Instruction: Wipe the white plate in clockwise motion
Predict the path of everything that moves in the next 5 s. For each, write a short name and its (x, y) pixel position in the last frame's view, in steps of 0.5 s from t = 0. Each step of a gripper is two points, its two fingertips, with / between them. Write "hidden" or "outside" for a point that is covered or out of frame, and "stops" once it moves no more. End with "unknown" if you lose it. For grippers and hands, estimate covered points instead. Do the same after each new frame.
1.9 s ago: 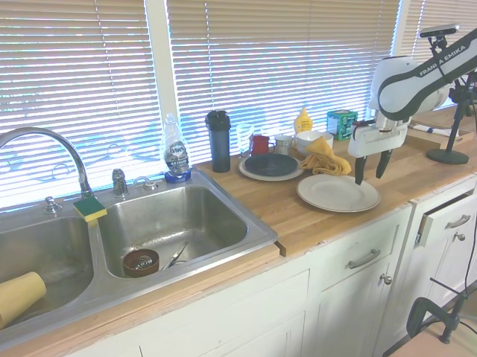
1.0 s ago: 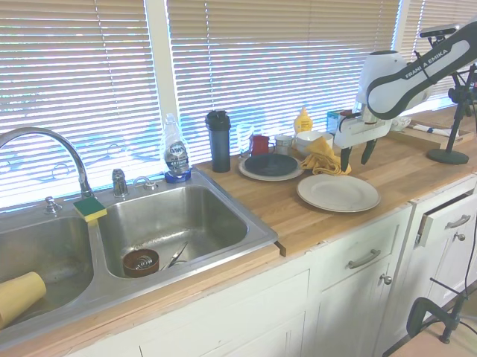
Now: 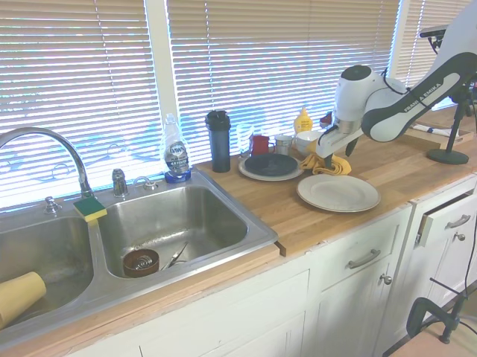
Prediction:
yellow cloth: (325, 158) (325, 158) (325, 158) (325, 158) (325, 159) (325, 158) (322, 153) (319, 138) (330, 147) (335, 164) (341, 182)
gripper: (346, 157)/(328, 168) (342, 160)/(324, 171) (339, 160)/(320, 169) (335, 164)/(318, 171) (331, 165)/(320, 169) (326, 165)/(325, 166) (324, 152)/(324, 152) (323, 128)/(323, 128) (338, 145)/(338, 145) (346, 165)/(346, 165) (349, 177)/(349, 177)

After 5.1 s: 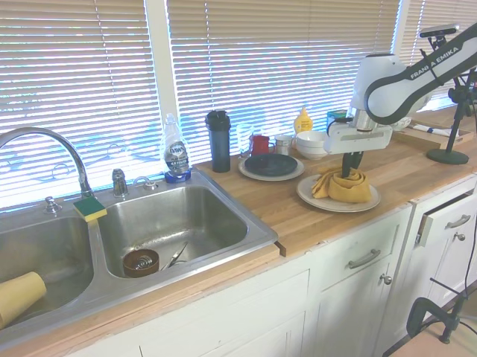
yellow cloth: (342, 185) (333, 183) (331, 180) (337, 179) (344, 182) (339, 184) (328, 184) (327, 180) (334, 179) (345, 180) (352, 185)
gripper: (347, 180)/(347, 180) (336, 183)/(336, 183) (334, 177)/(334, 177) (343, 175)/(343, 175) (352, 177)/(352, 177) (347, 181)/(347, 181) (329, 182)/(329, 182) (331, 178)/(331, 178) (339, 175)/(339, 175) (354, 176)/(354, 176) (358, 182)/(358, 182)

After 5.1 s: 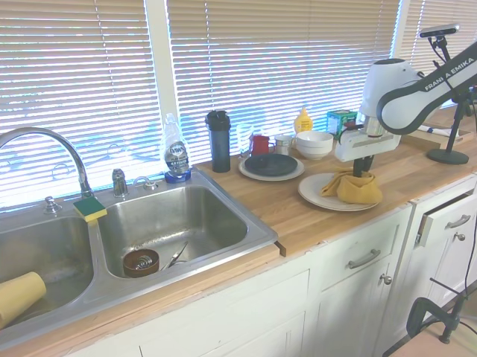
yellow cloth: (353, 186) (339, 187) (327, 187) (331, 181) (343, 181) (346, 184) (338, 187) (329, 186) (323, 182) (307, 173) (283, 171)
gripper: (356, 184)/(356, 184) (342, 189)/(342, 189) (326, 186)/(326, 186) (333, 180)/(333, 180) (348, 180)/(348, 180) (353, 183)/(353, 183) (341, 187)/(341, 187) (330, 186)/(330, 186) (328, 182)/(328, 182) (313, 164)/(313, 164) (288, 164)/(288, 164)

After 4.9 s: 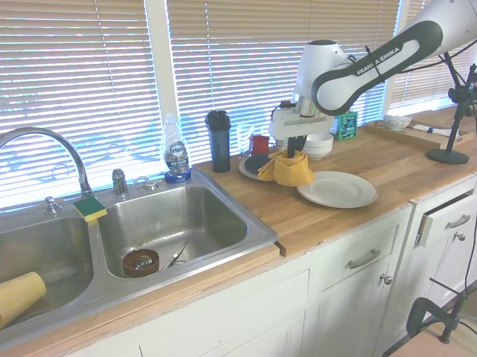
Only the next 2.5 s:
yellow cloth: (287, 168) (268, 181) (272, 190) (275, 199) stops
gripper: (293, 160)/(293, 160) (272, 176)/(272, 176) (276, 192)/(276, 192) (279, 193)/(279, 193) (279, 192)/(279, 192) (281, 188)/(277, 190)

